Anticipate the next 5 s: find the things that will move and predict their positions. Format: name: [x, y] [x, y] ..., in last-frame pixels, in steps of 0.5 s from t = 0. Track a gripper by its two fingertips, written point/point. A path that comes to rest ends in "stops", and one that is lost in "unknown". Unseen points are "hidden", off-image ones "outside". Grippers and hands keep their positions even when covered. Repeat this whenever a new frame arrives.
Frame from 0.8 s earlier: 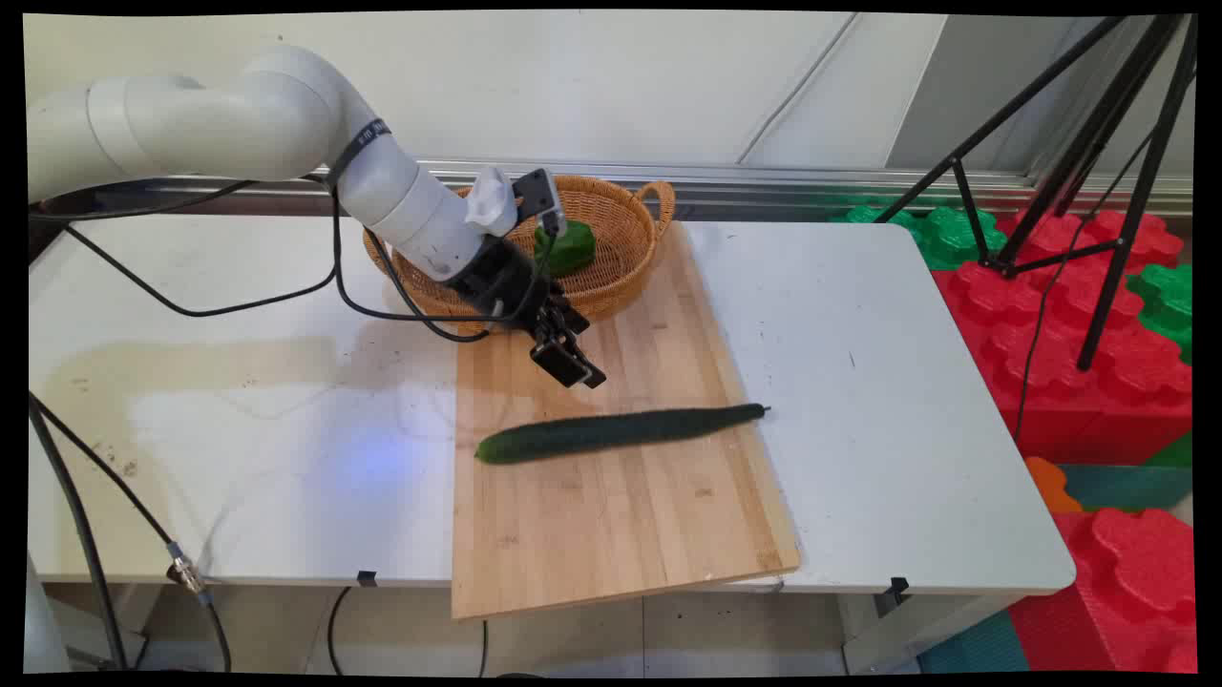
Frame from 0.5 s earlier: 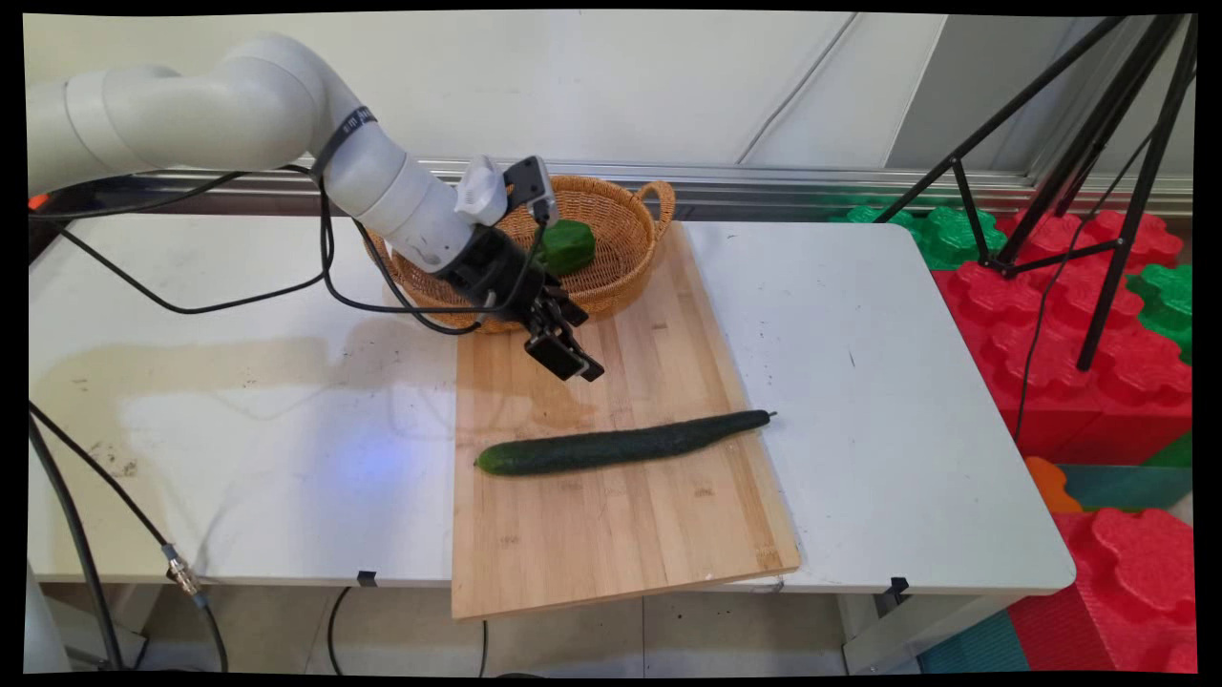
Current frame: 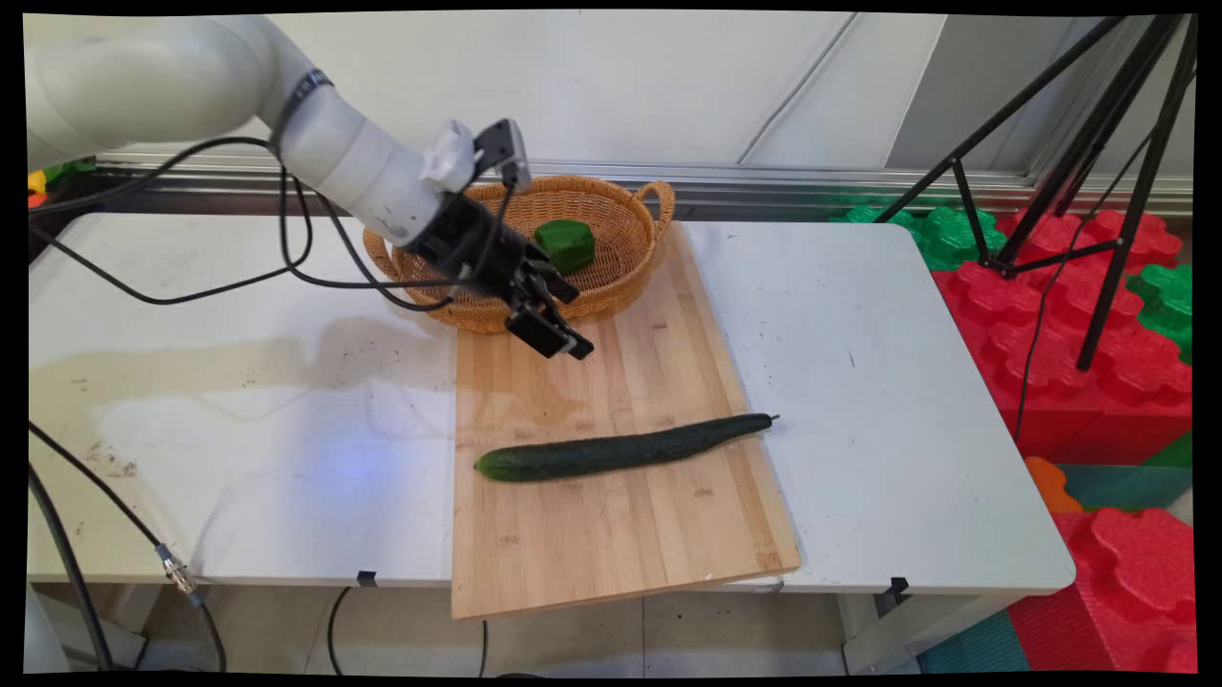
black two-finger gripper: [584, 351]/[571, 296] [552, 326]/[542, 267] [506, 287]/[498, 230] [463, 252]/[456, 196] [441, 234]/[429, 179] [445, 234]/[431, 181] [454, 244]/[440, 191] [461, 257]/[451, 204] [470, 265]/[462, 213] [478, 268]/[470, 219] [481, 265]/[474, 221]

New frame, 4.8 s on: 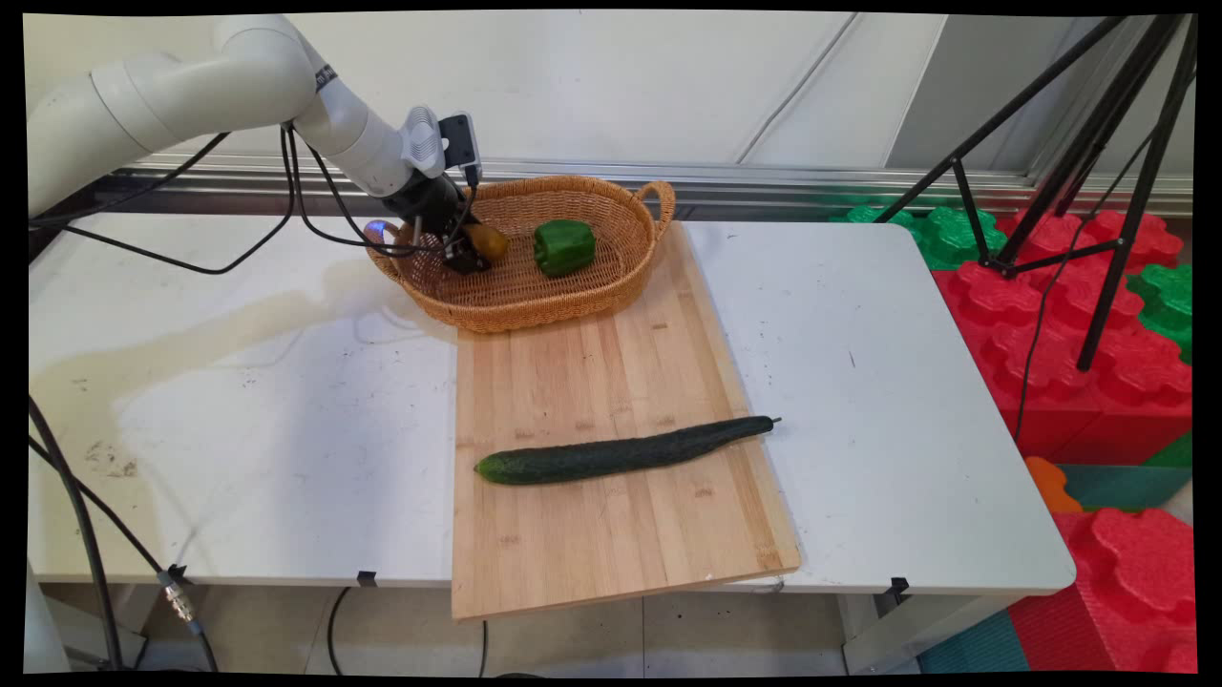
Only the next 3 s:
yellow-brown potato: [474, 244] [475, 241] [477, 239] [479, 220] [479, 198] [487, 226] [505, 279]
black two-finger gripper: [481, 267]/[474, 221] [482, 262]/[474, 219] [483, 258]/[474, 218] [489, 241]/[474, 197] [491, 221]/[475, 179] [496, 249]/[479, 202] [513, 304]/[498, 254]

